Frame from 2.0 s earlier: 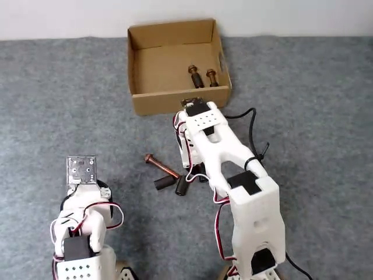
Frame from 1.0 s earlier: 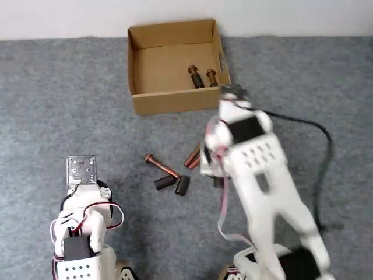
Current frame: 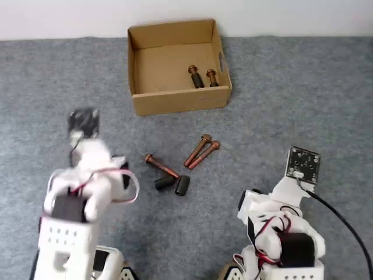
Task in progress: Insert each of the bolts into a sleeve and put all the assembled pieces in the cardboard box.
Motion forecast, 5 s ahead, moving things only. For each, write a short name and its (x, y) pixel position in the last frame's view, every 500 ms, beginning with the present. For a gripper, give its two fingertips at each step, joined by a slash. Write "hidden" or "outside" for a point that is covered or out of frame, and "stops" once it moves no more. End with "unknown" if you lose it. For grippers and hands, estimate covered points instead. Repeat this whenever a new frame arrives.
black sleeve: (256, 195) (256, 195) (256, 195) (256, 195) (256, 195) (256, 195) (256, 195) (256, 194) (259, 191) (248, 190) (217, 181)
copper bolt: (198, 150) (198, 150) (198, 150) (198, 150) (198, 150) (198, 151) (204, 146) (211, 129) (188, 141) (183, 131) (177, 136)
left gripper: (103, 163)/(114, 163) (143, 131)/(156, 135) (176, 132)/(189, 138) (188, 136)/(201, 143) (193, 140)/(205, 146) (196, 144)/(207, 149) (204, 139)/(210, 143) (212, 119)/(219, 123) (188, 127)/(196, 131) (180, 121)/(189, 124) (167, 127)/(178, 127)
right gripper: (247, 192)/(263, 197) (247, 192)/(263, 197) (247, 192)/(263, 198) (247, 192)/(263, 198) (247, 192)/(263, 198) (247, 192)/(263, 198) (247, 192)/(263, 198) (247, 192)/(263, 197) (249, 188)/(266, 194) (238, 187)/(255, 190) (208, 180)/(224, 177)

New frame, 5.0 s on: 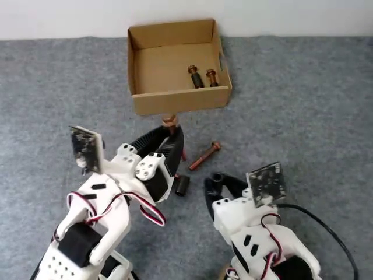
black sleeve: (217, 181) (206, 176) (206, 174) (205, 176) (205, 177) (206, 178) hidden (208, 178) (222, 163) hidden hidden
copper bolt: (177, 136) (188, 145) (196, 142) (196, 146) (196, 150) (201, 163) (204, 182) (209, 176) (222, 162) hidden hidden
left gripper: (167, 127)/(178, 127) (178, 135)/(191, 135) (184, 132)/(198, 132) (185, 137)/(198, 137) (186, 142)/(199, 142) (190, 152)/(206, 155) (188, 166)/(209, 179) (154, 160)/(176, 176) (97, 172)/(109, 173) (101, 176)/(110, 177) (104, 180)/(111, 181)
right gripper: (208, 180)/(224, 177) (198, 174)/(213, 167) (197, 173)/(213, 165) (197, 175)/(212, 167) (196, 178)/(210, 168) (197, 179)/(210, 169) (197, 179)/(211, 170) (200, 174)/(216, 167) (211, 152)/(228, 151) (204, 113)/(220, 111) (198, 73)/(211, 71)

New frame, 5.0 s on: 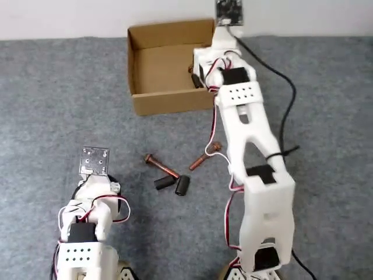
black sleeve: (182, 185) (182, 185) (182, 185) (182, 185) (182, 185) (182, 185) (183, 186) (184, 184) (212, 182) (259, 184) (273, 189)
copper bolt with black sleeve: (196, 78) (190, 78) (184, 78) (178, 79) stops
left gripper: (104, 180)/(111, 181) (101, 179)/(108, 180) (98, 179)/(105, 179) (94, 178)/(101, 178) (94, 178)/(101, 178) (94, 178)/(101, 178) (94, 178)/(101, 178) (94, 178)/(101, 178) (94, 177)/(101, 177) (92, 169)/(100, 168) (106, 152)/(119, 150)
right gripper: (198, 73)/(211, 71) (194, 77)/(209, 74) (190, 81)/(206, 78) (186, 85)/(204, 81) (178, 140)/(196, 136) (172, 174)/(189, 170) (174, 186)/(189, 181) (176, 184)/(190, 180) (204, 179)/(218, 179) (249, 180)/(265, 186) (263, 185)/(279, 193)

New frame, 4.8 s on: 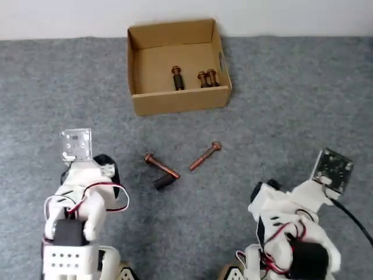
black sleeve: (272, 187) (274, 193) (278, 192) (280, 192) (280, 192) (278, 192) (275, 192) (272, 191) (239, 190) (207, 189) (194, 189)
copper bolt: (161, 166) (161, 166) (161, 166) (162, 165) (163, 163) (162, 160) (158, 154) (155, 148) (160, 154) (166, 160) (173, 164)
black sleeve: (164, 182) (164, 182) (164, 182) (164, 182) (164, 182) (162, 183) (158, 186) (154, 190) hidden hidden hidden
left gripper: (95, 158)/(105, 156) (123, 142)/(140, 141) (137, 156)/(154, 151) (147, 163)/(161, 156) (151, 161)/(159, 154) (151, 157)/(159, 152) (148, 148)/(158, 145) (146, 139)/(157, 138) (148, 144)/(163, 144) (151, 150)/(168, 150) (158, 152)/(176, 153)
right gripper: (262, 183)/(278, 191) (264, 188)/(280, 197) (268, 187)/(284, 197) (270, 187)/(286, 197) (270, 187)/(286, 197) (268, 187)/(284, 197) (265, 187)/(281, 196) (261, 187)/(278, 196) (229, 189)/(246, 190) (197, 191)/(213, 183) (185, 191)/(200, 180)

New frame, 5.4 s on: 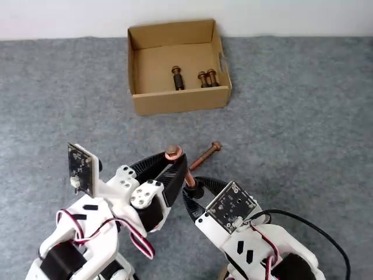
black sleeve: (195, 188) (198, 187) (201, 186) (207, 183) (226, 171) (238, 164) hidden hidden hidden hidden hidden
copper bolt: (181, 166) (189, 172) (197, 179) (208, 182) (227, 169) (230, 128) (211, 72) (199, 62) (196, 73) (195, 84) (195, 85)
left gripper: (167, 153)/(184, 155) (163, 162)/(180, 165) (159, 170)/(177, 175) (151, 177)/(168, 183) (126, 184)/(138, 187) (111, 187)/(119, 188) (111, 187)/(119, 187) (111, 187)/(119, 187) (111, 187)/(119, 187) (104, 184)/(112, 184) (87, 181)/(95, 179)
right gripper: (185, 190)/(200, 179) (188, 188)/(203, 178) (191, 185)/(207, 176) (197, 181)/(214, 173) (216, 169)/(234, 166) (219, 128)/(238, 127) (202, 73)/(219, 71) (191, 66)/(206, 64) (189, 76)/(203, 74) (191, 87)/(206, 85) (186, 109)/(204, 104)

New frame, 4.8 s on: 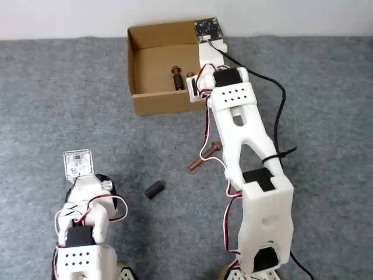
black sleeve: (154, 190) (154, 190) (154, 190) (154, 190) hidden hidden hidden hidden hidden hidden (190, 150)
left gripper: (93, 180)/(101, 178) (78, 183)/(86, 181) (74, 183)/(82, 181) (68, 184)/(76, 183) (67, 185)/(74, 183) (68, 184)/(75, 182) (68, 184)/(76, 182) (68, 184)/(76, 182) (68, 184)/(76, 182) (70, 183)/(78, 181) (73, 181)/(80, 180)
right gripper: (194, 89)/(212, 86) (175, 139)/(191, 130) (157, 178)/(169, 168) (152, 195)/(158, 182) (153, 194)/(155, 180) (151, 191)/(153, 178) (148, 189)/(149, 176) (145, 186)/(146, 173) (144, 186)/(144, 173) (158, 174)/(161, 163) (175, 157)/(184, 149)

